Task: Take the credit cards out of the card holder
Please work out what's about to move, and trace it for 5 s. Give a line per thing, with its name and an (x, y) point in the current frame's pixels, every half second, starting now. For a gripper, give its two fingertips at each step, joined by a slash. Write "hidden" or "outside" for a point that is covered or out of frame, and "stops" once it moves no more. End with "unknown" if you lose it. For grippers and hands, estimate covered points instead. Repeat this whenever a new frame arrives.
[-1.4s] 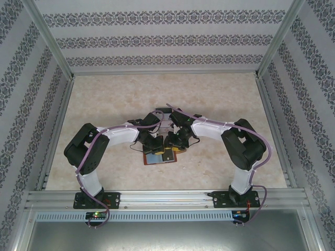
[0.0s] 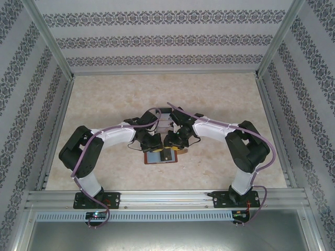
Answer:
black credit card: (166, 154) (166, 153) (165, 153) (163, 152) (159, 152) (157, 152) (157, 152) (158, 152) (159, 153) stops
robot's left gripper: (160, 150)/(161, 149) (159, 152)/(161, 151) (160, 152)/(162, 151) (159, 151)/(160, 151) (153, 151)/(154, 150) (152, 150)/(152, 149) (153, 148)/(153, 148) (154, 149)/(154, 149) (154, 151)/(155, 151) (158, 148)/(160, 148) (159, 148)/(159, 148)

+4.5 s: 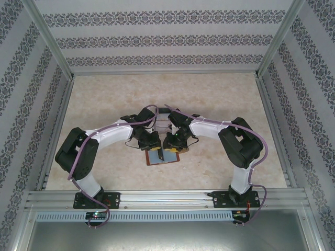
black credit card: (160, 153) (161, 153) (157, 144) (162, 120) (165, 106) (165, 106) (163, 110) stops
robot's left gripper: (158, 148)/(160, 148) (159, 148)/(159, 148) (156, 139)/(156, 139) (162, 118)/(162, 118) (166, 102)/(166, 102) (166, 105)/(166, 105) (164, 109)/(164, 109) (162, 107)/(163, 109) (159, 98)/(163, 111) (133, 104)/(145, 117) (99, 121)/(117, 124)
robot's right gripper: (165, 150)/(170, 151) (165, 150)/(170, 151) (172, 144)/(177, 145) (181, 134)/(186, 136) (185, 134)/(190, 136) (187, 137)/(192, 139) (188, 138)/(193, 140) (188, 138)/(193, 140) (191, 135)/(199, 137) (203, 123)/(221, 125) (217, 121)/(235, 121)

